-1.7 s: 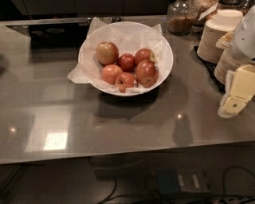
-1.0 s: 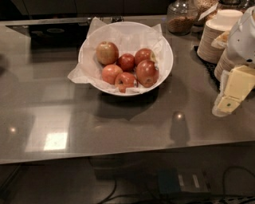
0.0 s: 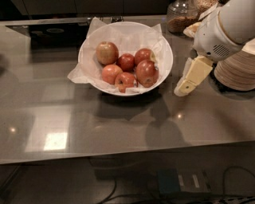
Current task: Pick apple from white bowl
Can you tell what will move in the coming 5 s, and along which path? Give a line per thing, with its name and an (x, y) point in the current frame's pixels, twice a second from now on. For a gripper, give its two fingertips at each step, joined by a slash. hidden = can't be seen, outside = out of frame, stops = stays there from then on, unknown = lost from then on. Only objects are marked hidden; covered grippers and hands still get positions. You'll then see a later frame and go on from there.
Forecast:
robot gripper with cream fingers: (178, 92)/(186, 32) (174, 89)/(183, 29) (169, 86)/(181, 27) (153, 69)/(168, 13) (145, 61)/(161, 6) (134, 62)/(149, 8) (124, 60)/(135, 11) (117, 60)/(127, 14) (115, 58)/(122, 21) (114, 57)/(121, 23) (111, 55)/(118, 23)

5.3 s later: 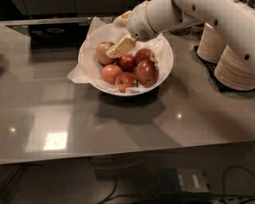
yellow-red apple: (107, 53) (107, 53) (107, 53) (107, 53) (107, 53) (107, 52) (106, 51) (106, 51) (106, 51) (110, 48) (119, 42)
robot gripper with cream fingers: (109, 54)/(115, 23) (108, 56)/(115, 25) (108, 57)/(115, 28) (106, 60)/(113, 31) (100, 64)/(106, 37) (100, 63)/(107, 38) (100, 62)/(108, 39) (100, 62)/(108, 39) (100, 62)/(108, 39) (103, 59)/(111, 36) (112, 54)/(120, 29)

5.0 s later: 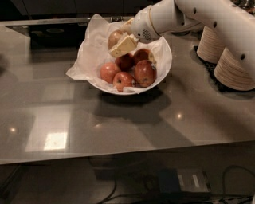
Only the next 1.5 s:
yellow-red apple: (119, 42) (127, 39) (135, 36) (140, 34)
robot gripper with cream fingers: (112, 54)/(120, 29) (120, 52)/(126, 26) (128, 50)/(132, 23) (133, 49)/(136, 20)

